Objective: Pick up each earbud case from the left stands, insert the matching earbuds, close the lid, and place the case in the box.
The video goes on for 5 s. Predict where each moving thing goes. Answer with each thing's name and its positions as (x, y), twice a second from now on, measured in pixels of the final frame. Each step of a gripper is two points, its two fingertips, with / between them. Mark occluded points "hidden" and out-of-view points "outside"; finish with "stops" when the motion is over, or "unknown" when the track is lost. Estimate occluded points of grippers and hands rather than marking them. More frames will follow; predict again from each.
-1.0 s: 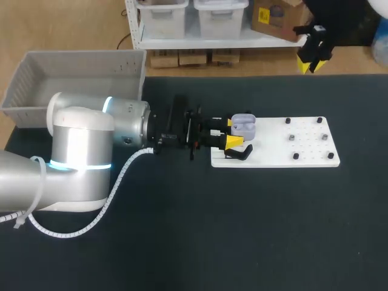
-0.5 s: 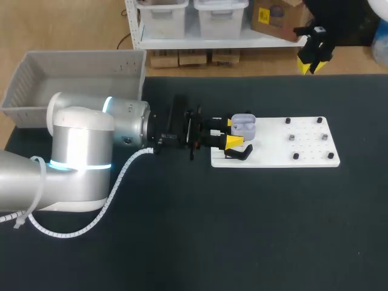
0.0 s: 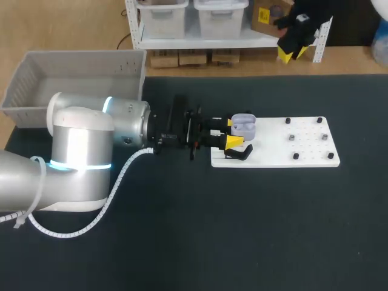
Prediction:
purple earbud: (279, 59) (261, 87) (242, 109) (238, 126) stops
robot's right gripper: (286, 59)/(293, 57) (268, 88)/(275, 84) (249, 108)/(255, 104) (242, 124)/(249, 120) (242, 127)/(249, 123) (241, 127)/(247, 123) (241, 127)/(247, 123) (240, 127)/(246, 123) (240, 128)/(246, 124) (239, 130)/(245, 126) (232, 133)/(251, 121)

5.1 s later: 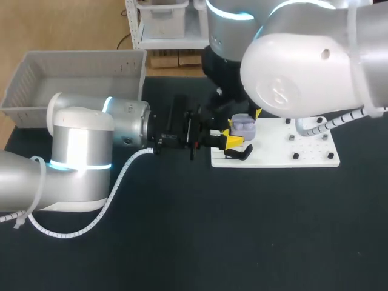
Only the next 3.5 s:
purple earbud case: (244, 127) (244, 127) (244, 127) (244, 127) (244, 128) (242, 128) (235, 118) (164, 71)
robot's left gripper: (243, 131)/(242, 139) (243, 131)/(242, 139) (243, 131)/(242, 139) (243, 131)/(242, 139) (243, 131)/(242, 139) (243, 131)/(242, 139) (233, 119)/(234, 127) (159, 71)/(162, 79)
robot's right gripper: (229, 133)/(253, 118) (239, 82)/(280, 66) (255, 85)/(295, 74) (250, 100)/(288, 89) (248, 112)/(285, 101) (249, 108)/(288, 97) (268, 59)/(313, 45) (283, 63)/(330, 49)

